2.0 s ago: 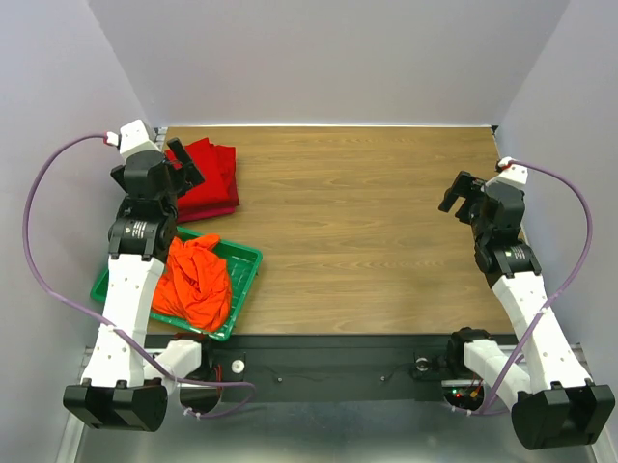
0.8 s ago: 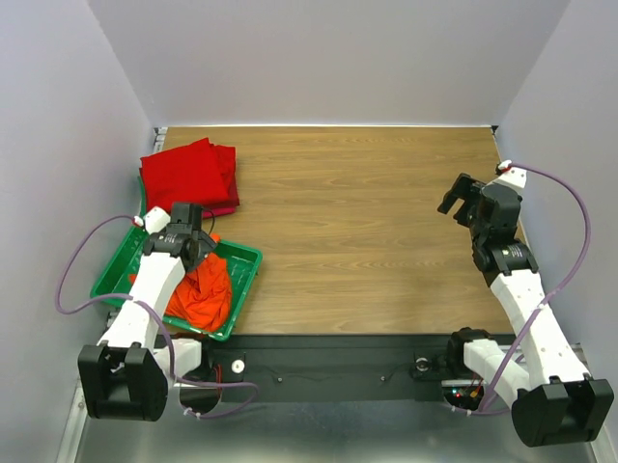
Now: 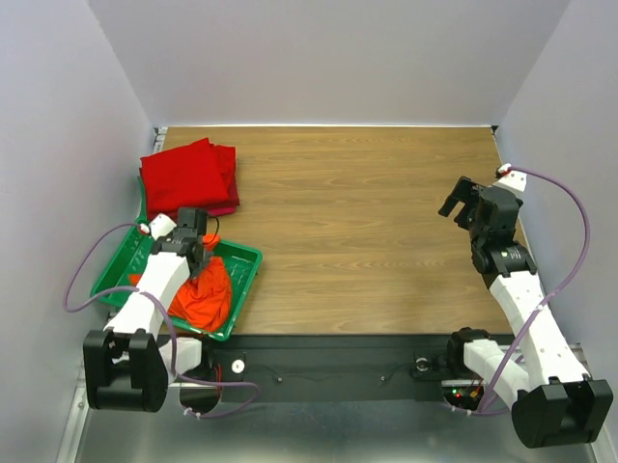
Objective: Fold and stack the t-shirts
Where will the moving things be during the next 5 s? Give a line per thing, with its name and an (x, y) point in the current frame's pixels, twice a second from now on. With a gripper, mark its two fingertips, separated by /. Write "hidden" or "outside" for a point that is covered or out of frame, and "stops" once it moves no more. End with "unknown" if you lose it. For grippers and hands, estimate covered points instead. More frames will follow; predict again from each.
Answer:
orange t-shirt: (190, 283) (183, 224) (262, 126) (356, 182) (359, 207) (359, 214) (359, 214) (359, 214) (379, 193) (388, 180) (371, 199)
robot's left gripper: (196, 268)/(196, 267) (169, 146)/(169, 146) (239, 4)/(239, 4) (291, 71)/(310, 57) (275, 172)/(303, 163) (328, 170)/(356, 171) (326, 178)/(351, 181) (327, 186)/(345, 188) (318, 165)/(318, 165) (295, 133)/(295, 133) (278, 206)/(300, 200)
robot's right gripper: (450, 196)/(483, 210) (447, 198)/(480, 211) (450, 186)/(483, 200) (458, 184)/(492, 199) (431, 214)/(463, 224) (413, 228)/(440, 239) (411, 224)/(425, 231) (416, 225)/(420, 226) (448, 198)/(448, 198) (480, 141)/(480, 141) (462, 228)/(462, 228)

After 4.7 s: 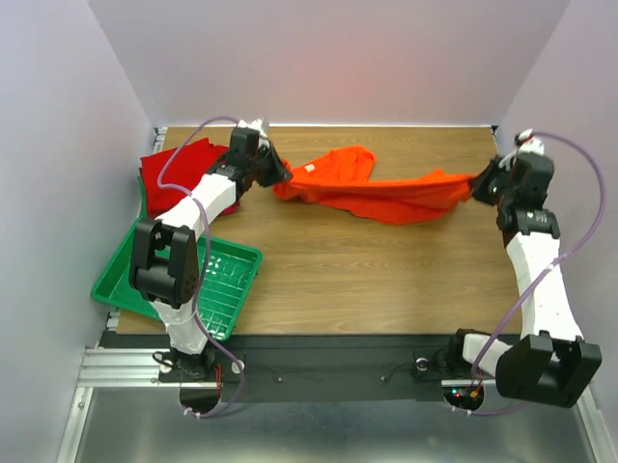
orange t-shirt: (374, 190) (369, 205) (369, 205) (369, 205) (369, 205) (369, 205) (369, 205) (369, 205) (370, 198) (373, 187) (373, 163)
robot's left gripper: (289, 177)/(291, 176) (278, 206)/(304, 198) (271, 215)/(291, 209) (281, 214)/(283, 214) (274, 214)/(286, 211) (276, 208)/(288, 205) (274, 212)/(290, 208) (278, 214)/(290, 211) (284, 214)/(284, 214) (283, 180)/(283, 180) (272, 86)/(272, 86)
robot's right gripper: (471, 182)/(471, 182) (460, 232)/(460, 232) (459, 233)/(459, 233) (459, 234)/(459, 234) (459, 234)/(459, 234) (458, 235)/(458, 235) (458, 235)/(458, 235) (458, 235)/(458, 235) (458, 235)/(458, 235) (472, 201)/(472, 201) (496, 139)/(496, 139)

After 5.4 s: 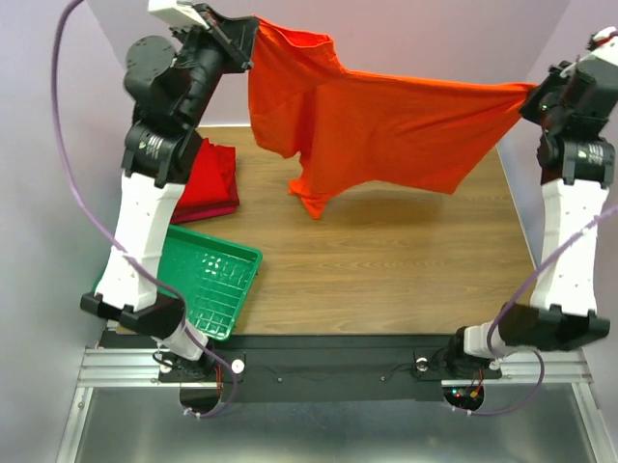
orange t-shirt: (370, 122) (365, 131) (381, 162) (389, 153) (382, 99) (388, 186) (378, 232) (365, 241) stops
robot's left gripper: (250, 17)/(250, 17) outside (293, 59)/(293, 59) (294, 48)/(294, 48) (246, 14)/(246, 14) (242, 46)/(242, 46) (318, 81)/(321, 81) (295, 109)/(321, 106) (299, 164)/(329, 160) (298, 198)/(325, 193) (305, 198)/(330, 191)
robot's right gripper: (536, 90)/(536, 90) (591, 55)/(591, 55) (506, 101)/(506, 101) (515, 72)/(515, 72) (572, 68)/(572, 68) (615, 85)/(615, 85) (493, 130)/(493, 130) (453, 131)/(485, 140) (425, 176)/(453, 184) (413, 195)/(439, 203) (418, 195)/(444, 203)

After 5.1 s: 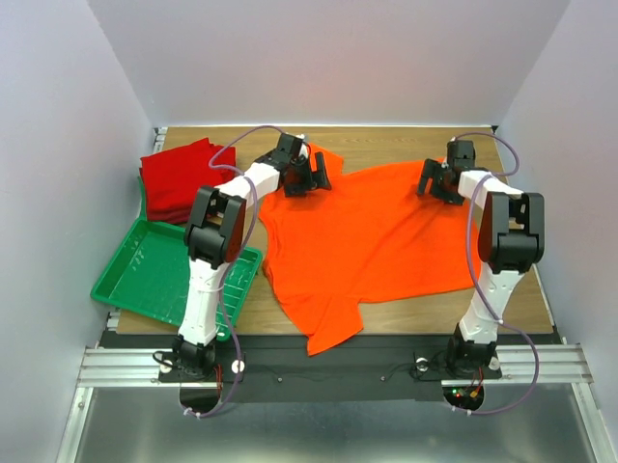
orange t-shirt: (367, 237) (374, 218) (376, 215) stops
robot's left gripper: (305, 194)/(330, 187) (311, 178)/(335, 172) (310, 179)/(333, 173) (303, 182)/(331, 181) (305, 239)/(335, 245) (294, 243)/(325, 244) (294, 248)/(326, 249) (310, 258)/(340, 266) (333, 290)/(358, 301) (336, 316)/(360, 326) (336, 326)/(354, 333)
robot's right gripper: (420, 193)/(446, 200) (423, 174)/(449, 181) (422, 169)/(447, 176) (430, 166)/(458, 174) (475, 216)/(501, 233) (488, 228)/(509, 243) (488, 239)/(504, 251) (491, 239)/(500, 245) (493, 241)/(495, 243) stops

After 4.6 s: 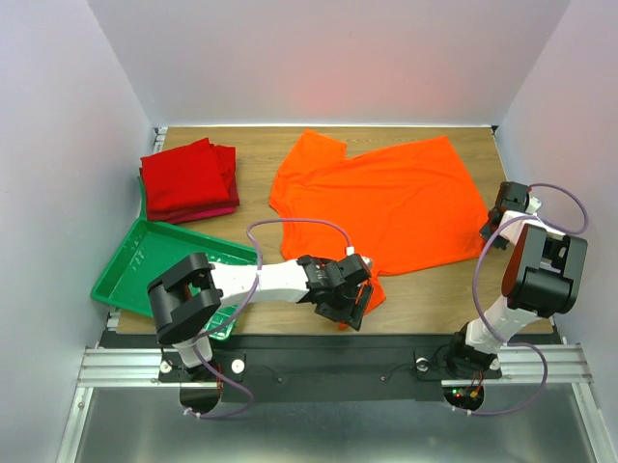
orange t-shirt: (378, 214) (378, 214) (377, 214) (376, 209) (375, 201) (373, 193) (372, 189) stops
robot's left gripper: (337, 319)/(360, 328) (338, 327)/(351, 331) (341, 319)/(341, 319) (344, 277)/(344, 277) (343, 232)/(343, 232) (335, 201)/(335, 201) (318, 184)/(318, 184) (317, 181)/(317, 181) (308, 184)/(308, 184) (292, 167)/(315, 160) (312, 190)/(335, 188)
robot's right gripper: (491, 241)/(492, 242) (489, 240)/(490, 241) (489, 240)/(490, 241) (490, 233)/(491, 233) (490, 207)/(491, 207) (470, 180)/(471, 181) (465, 176)/(466, 176) (465, 169)/(466, 169) (459, 164)/(460, 164) (448, 151)/(465, 161) (452, 176)/(465, 183)

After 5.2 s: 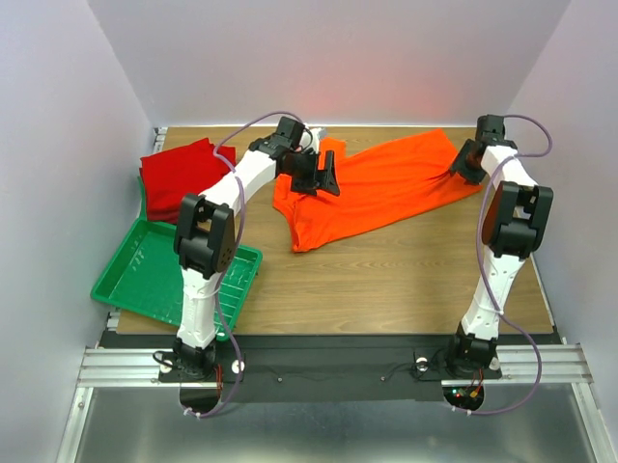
orange t-shirt: (372, 187) (372, 188) (379, 201) (379, 205) stops
robot's left gripper: (316, 194)/(339, 193) (306, 231)/(328, 230) (300, 240)/(322, 240) (285, 223)/(310, 226) (312, 200)/(337, 205) (309, 216)/(334, 221) (304, 220)/(329, 225) (298, 219)/(325, 223) (293, 216)/(320, 219) (295, 203)/(323, 205) (306, 207)/(333, 210)
robot's right gripper: (452, 174)/(465, 181) (448, 176)/(460, 182) (453, 204)/(467, 210) (458, 216)/(473, 223) (459, 199)/(475, 206) (455, 213)/(467, 218) (468, 207)/(470, 208) (471, 199)/(472, 199) (463, 192)/(474, 197) (464, 186)/(483, 195) (450, 205)/(466, 214)

